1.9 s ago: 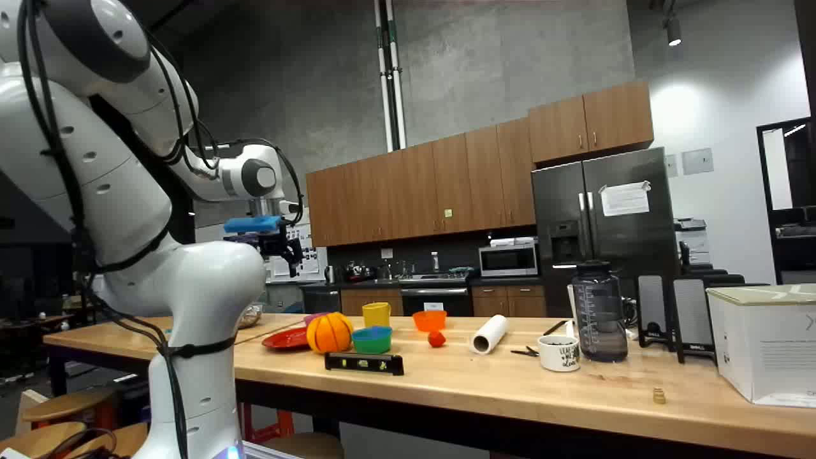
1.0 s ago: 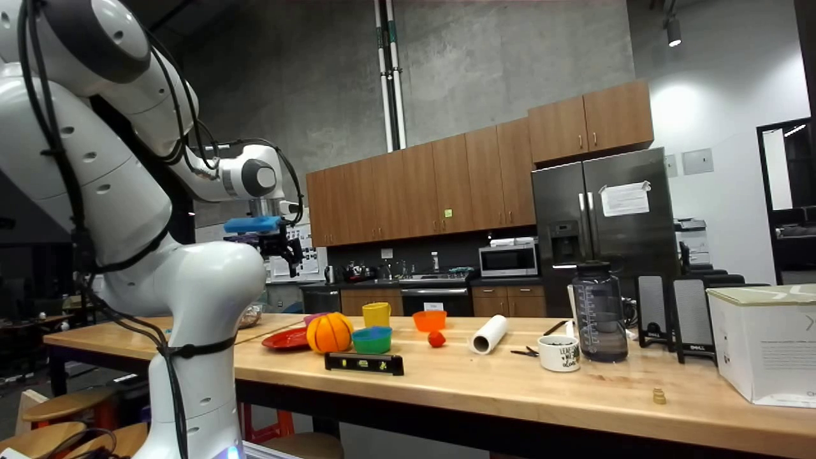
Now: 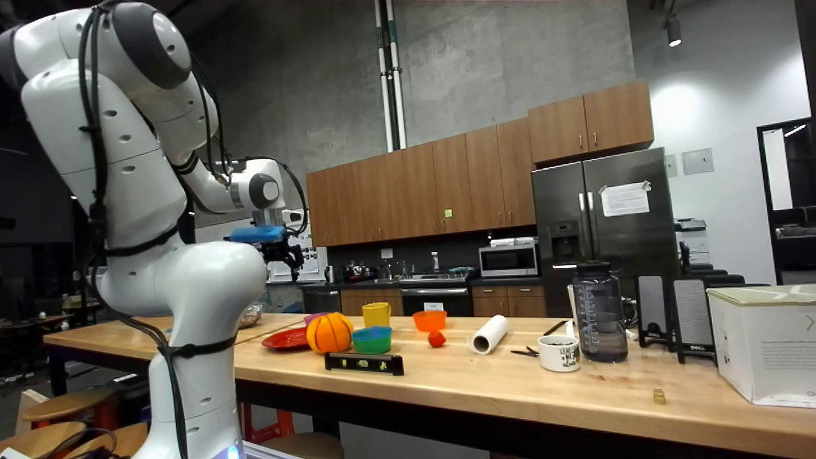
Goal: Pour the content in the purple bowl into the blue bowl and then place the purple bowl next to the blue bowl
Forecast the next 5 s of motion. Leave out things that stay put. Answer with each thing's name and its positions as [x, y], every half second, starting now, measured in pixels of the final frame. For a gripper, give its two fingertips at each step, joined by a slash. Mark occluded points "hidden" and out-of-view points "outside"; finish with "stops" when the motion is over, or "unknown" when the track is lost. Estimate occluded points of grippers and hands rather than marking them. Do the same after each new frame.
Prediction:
gripper: [295, 282]/[268, 282] [288, 285]/[262, 284] [290, 287]/[265, 288] [298, 290]/[273, 292] [300, 296]/[277, 299] [311, 303]/[289, 308] [322, 305]/[301, 310] [321, 309]/[300, 314] [315, 316]/[293, 320] [310, 323]/[297, 325] [304, 322]/[303, 323]

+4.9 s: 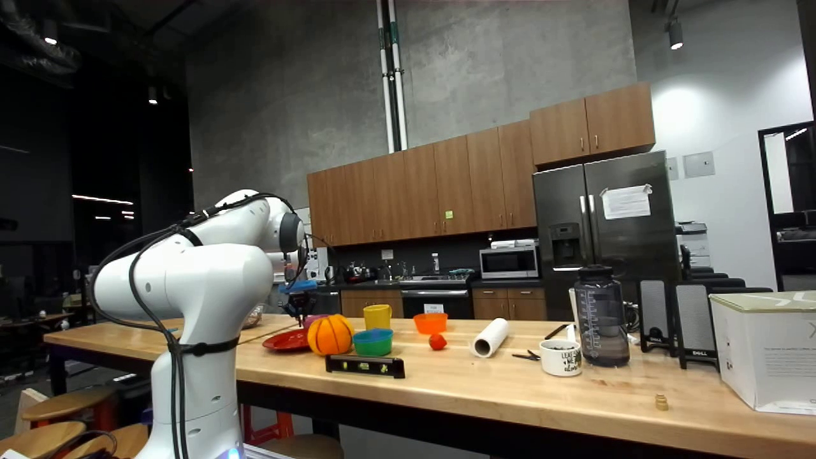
purple bowl: [316, 324] [314, 320] [304, 308] [294, 297] [300, 295] [314, 295] [331, 293] [336, 296] stops
gripper: [305, 323]/[302, 324] [303, 317]/[302, 317] [293, 305]/[292, 305] [280, 294]/[279, 294] [284, 291]/[283, 291] [305, 295]/[304, 295] [318, 289]/[317, 289] [320, 290]/[319, 290] [323, 288]/[322, 287] stops

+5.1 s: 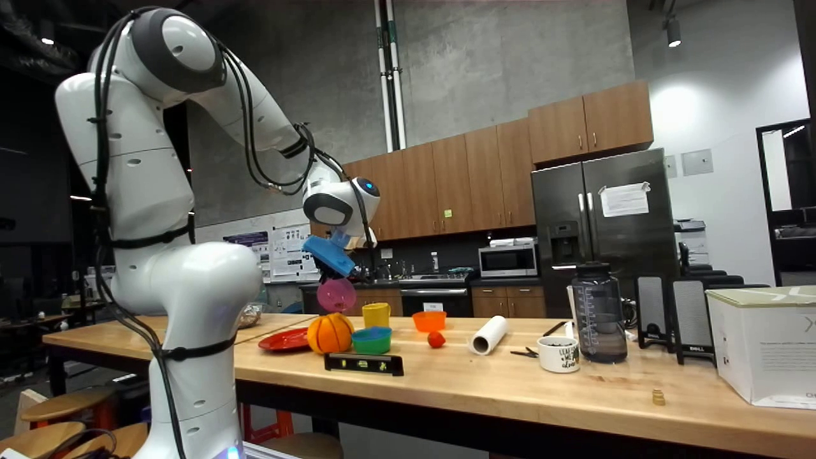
purple bowl: [337, 295] [339, 293] [342, 286] [342, 282] [342, 279] [342, 277] stops
gripper: [323, 283]/[322, 283] [327, 281]/[326, 280] [330, 273]/[329, 272] [331, 266]/[331, 265] [334, 263]/[333, 262] [337, 262]/[336, 261] [339, 260]/[338, 259] stops

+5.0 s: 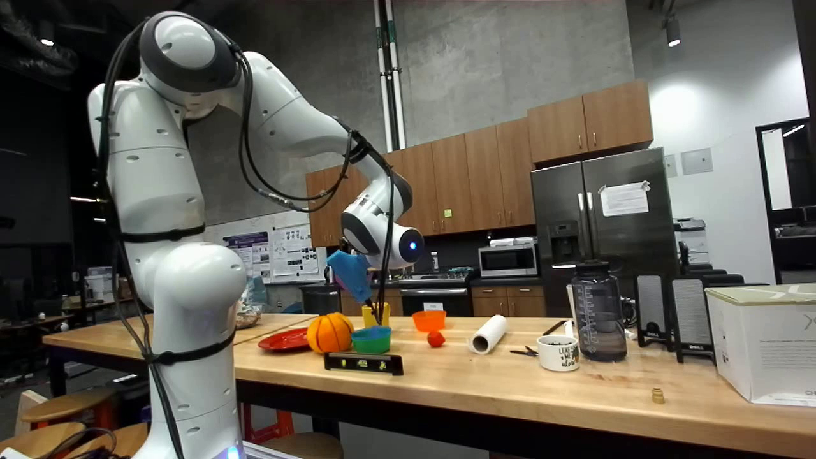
purple bowl: [348, 275] [372, 270] [380, 277] [390, 287] [395, 296] [393, 307] [390, 320] [390, 330] [389, 336] [392, 343] [395, 348]
gripper: [344, 259]/[343, 258] [362, 257]/[362, 256] [366, 269]/[365, 269] [374, 289]/[373, 289] [383, 290]/[382, 290] [378, 305]/[377, 305] [376, 317]/[375, 317] [380, 328]/[379, 328] [378, 335]/[377, 335] [381, 333]/[380, 334] [387, 329]/[375, 330]

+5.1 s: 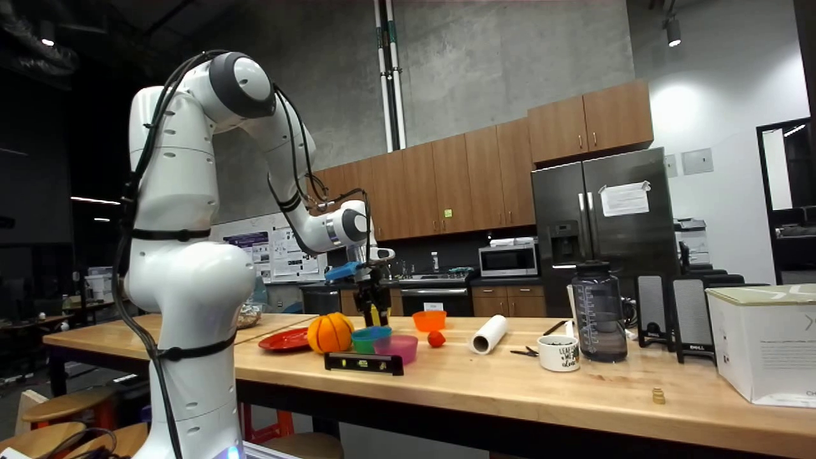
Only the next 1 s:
gripper: [386, 326]/[372, 327] [373, 313]/[353, 313] [357, 308]/[335, 307]

